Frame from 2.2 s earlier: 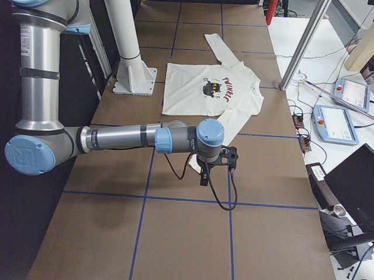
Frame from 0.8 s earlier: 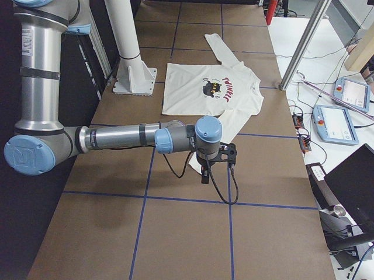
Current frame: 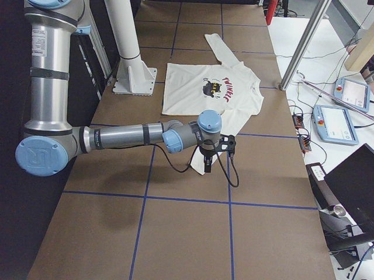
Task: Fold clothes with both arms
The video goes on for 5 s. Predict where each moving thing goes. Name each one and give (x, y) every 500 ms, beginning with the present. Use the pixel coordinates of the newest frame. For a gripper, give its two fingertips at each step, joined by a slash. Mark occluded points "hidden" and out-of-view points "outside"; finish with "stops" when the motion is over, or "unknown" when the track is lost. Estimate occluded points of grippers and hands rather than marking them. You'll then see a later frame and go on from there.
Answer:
robot's right gripper: (208, 152)/(207, 170) (209, 157)/(208, 174) (211, 161)/(209, 177) (206, 165)/(203, 178) (203, 167)/(201, 178) (202, 170)/(201, 177) (202, 163)/(202, 164) (213, 112)/(213, 112) (220, 75)/(220, 75) (218, 60)/(218, 60) (214, 59)/(214, 59)

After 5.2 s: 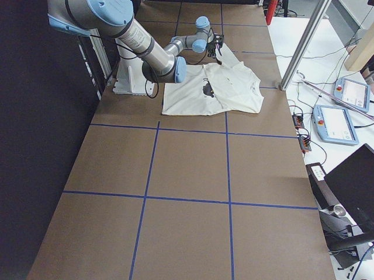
robot's left gripper: outside (213, 4)/(210, 8) (216, 21)/(215, 26) (216, 30)/(215, 35) (215, 35)/(214, 38) (216, 35)/(215, 36) (217, 35)/(217, 35) (214, 60)/(214, 60) (216, 87)/(216, 88) (218, 101)/(218, 101) (219, 101)/(219, 104)
robot's right gripper: (215, 57)/(214, 58) (219, 46)/(216, 56) (223, 60)/(218, 72) (219, 69)/(215, 82) (219, 70)/(215, 82) (218, 70)/(214, 82) (218, 73)/(213, 85) (216, 88)/(213, 101) (214, 109)/(212, 124) (212, 119)/(210, 135) (211, 120)/(209, 136)

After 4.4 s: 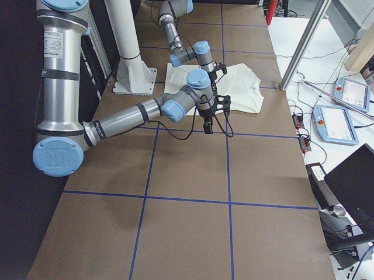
robot's left gripper: (217, 99)/(217, 99) (218, 102)/(218, 104) (217, 88)/(218, 92) (213, 62)/(213, 65) (215, 57)/(215, 59) (214, 58)/(215, 61) (214, 58)/(215, 61) (214, 58)/(215, 61) (206, 57)/(207, 60) (182, 57)/(184, 60) (170, 61)/(172, 65)
robot's right gripper: (212, 117)/(211, 133) (211, 121)/(209, 136) (207, 112)/(204, 126) (189, 100)/(183, 112) (169, 103)/(163, 113) (166, 108)/(160, 117) (166, 110)/(161, 118) (164, 114)/(163, 115) (164, 110)/(164, 110) (164, 107)/(163, 107) (164, 106)/(164, 106)

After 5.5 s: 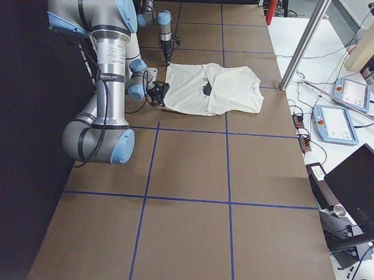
white long-sleeve shirt: (212, 89) (212, 89) (210, 88) (208, 86) (215, 87) (221, 88) (226, 87) (228, 86) stops
robot's left gripper: (167, 63)/(168, 66) (167, 64)/(168, 65) (167, 59)/(167, 59) (166, 52)/(166, 52) (178, 45)/(178, 45) (209, 45)/(209, 45) (230, 52)/(230, 52) (240, 56)/(240, 56) (240, 57)/(241, 58) (234, 49)/(235, 51) (232, 48)/(234, 49)
robot's right gripper: (164, 106)/(164, 106) (164, 106)/(164, 106) (163, 103)/(163, 104) (156, 104)/(156, 104) (161, 96)/(161, 96) (194, 94)/(194, 94) (228, 102)/(228, 102) (244, 107)/(244, 108) (245, 106)/(244, 107) (232, 97)/(229, 103) (210, 104)/(204, 112)

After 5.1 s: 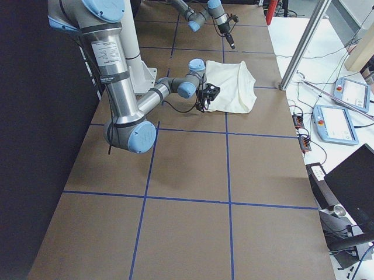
white long-sleeve shirt: (230, 87) (229, 87) (229, 87) (225, 88) (191, 97) (184, 99) (181, 99) (181, 99) (185, 97) (192, 94) (199, 91)
robot's left gripper: (232, 48)/(234, 49) (232, 47)/(234, 49) (232, 47)/(233, 49) (232, 47)/(233, 49) (230, 48)/(231, 49) (215, 56)/(217, 56) (195, 66)/(198, 67) (192, 69)/(194, 71) (193, 70)/(195, 72) (194, 69)/(195, 69) (211, 62)/(211, 62)
robot's right gripper: (209, 104)/(203, 112) (208, 105)/(203, 112) (207, 106)/(203, 111) (197, 102)/(197, 103) (155, 89)/(155, 89) (157, 82)/(154, 87) (178, 80)/(169, 91) (181, 81)/(173, 93) stops

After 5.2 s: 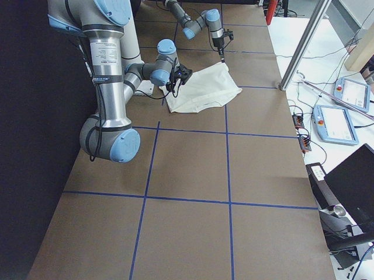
white long-sleeve shirt: (202, 90) (212, 89) stops
robot's left gripper: (222, 63)/(222, 63) (244, 71)/(244, 71) (241, 65)/(242, 67) (232, 52)/(234, 54) (231, 49)/(232, 51) (230, 47)/(231, 50) stops
robot's right gripper: (183, 81)/(174, 92) (185, 77)/(176, 88) (191, 76)/(183, 86) (193, 84)/(187, 94) (197, 93)/(193, 102) (199, 102)/(196, 112) (194, 94)/(190, 103) (185, 92)/(183, 95) (179, 93)/(177, 96) (179, 95)/(175, 99) (178, 96)/(174, 101)

